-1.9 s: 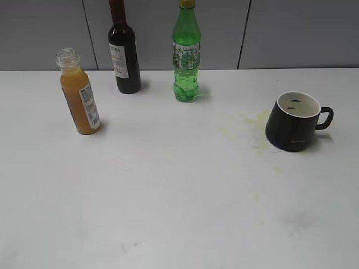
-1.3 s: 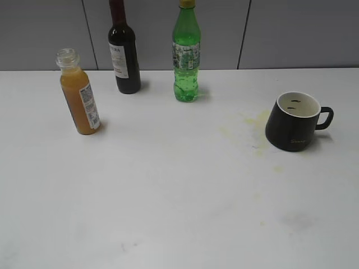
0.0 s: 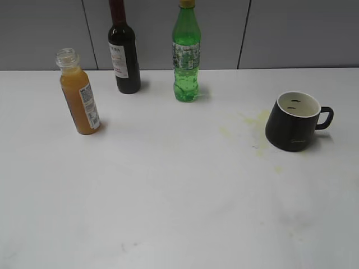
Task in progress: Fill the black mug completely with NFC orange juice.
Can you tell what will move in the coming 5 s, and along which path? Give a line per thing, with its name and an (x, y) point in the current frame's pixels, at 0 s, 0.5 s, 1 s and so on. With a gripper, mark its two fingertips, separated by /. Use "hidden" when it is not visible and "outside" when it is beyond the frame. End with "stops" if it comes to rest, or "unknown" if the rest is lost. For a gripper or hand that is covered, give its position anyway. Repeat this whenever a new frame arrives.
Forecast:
black mug: (296, 121) (296, 121) (296, 121) (296, 121) (296, 121) (296, 121) (296, 121) (296, 121) (296, 121) (296, 120) (266, 102)
robot's right gripper: outside outside (351, 131)/outside (342, 140)/outside (336, 130)/outside (330, 124)/outside (327, 119)/(356, 117) (324, 114)/(353, 112) (317, 112)/(334, 110) (321, 110)/(324, 110) (292, 83)/(295, 82)

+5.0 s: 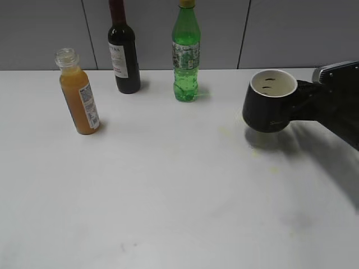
black mug: (272, 101) (198, 118) (195, 129) (192, 140) (189, 146) stops
robot's right gripper: (297, 85)/(299, 84) (224, 96)/(227, 96) (218, 126)/(221, 125) (214, 126)/(218, 125) (210, 136)/(232, 131) (214, 143)/(245, 136) (243, 138)/(278, 130) (251, 134)/(288, 120) (241, 190)/(270, 167) (296, 224)/(321, 192) outside

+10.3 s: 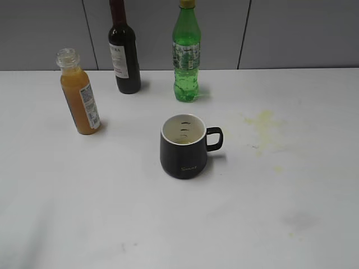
orange juice bottle: (79, 94) (79, 94) (79, 94) (79, 94) (79, 94) (79, 94) (83, 92) (89, 90) (118, 82) (132, 83) (136, 91)
robot's left gripper: outside outside (17, 89)/(56, 97) (50, 112)/(83, 118) (63, 108)/(94, 114) (77, 97)/(105, 104) (89, 98)/(109, 104) (94, 98)/(112, 105) (121, 79)/(138, 89) (141, 94)/(157, 108) (139, 94)/(152, 112)

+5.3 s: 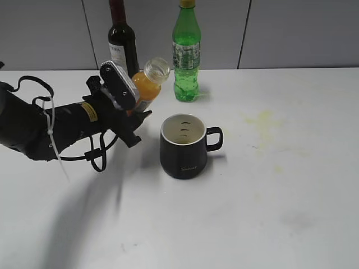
robot's left gripper: (136, 91)/(148, 111) (134, 92)/(144, 112) (135, 91)/(143, 112) (131, 84)/(139, 105) (133, 84)/(140, 106) (134, 81)/(140, 103) (132, 73)/(138, 95) (133, 70)/(137, 92) (132, 68)/(136, 90) (131, 65)/(135, 86) (131, 63)/(134, 85)

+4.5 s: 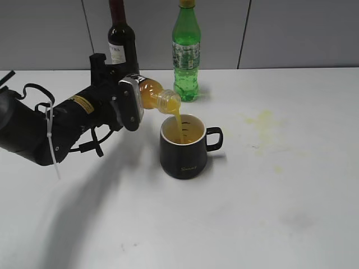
orange juice bottle: (138, 91) (138, 91) (139, 88) (139, 89) (139, 90) (140, 87) (141, 83) (141, 78) (142, 78) stops
robot's left gripper: (131, 64)/(135, 86) (131, 63)/(134, 85) (131, 60)/(134, 81) (131, 60)/(133, 81) (132, 60)/(132, 81) (132, 59)/(132, 79) (132, 53)/(133, 74) (133, 47)/(134, 68) (134, 45)/(133, 66) (136, 44)/(135, 64) (139, 45)/(137, 64)

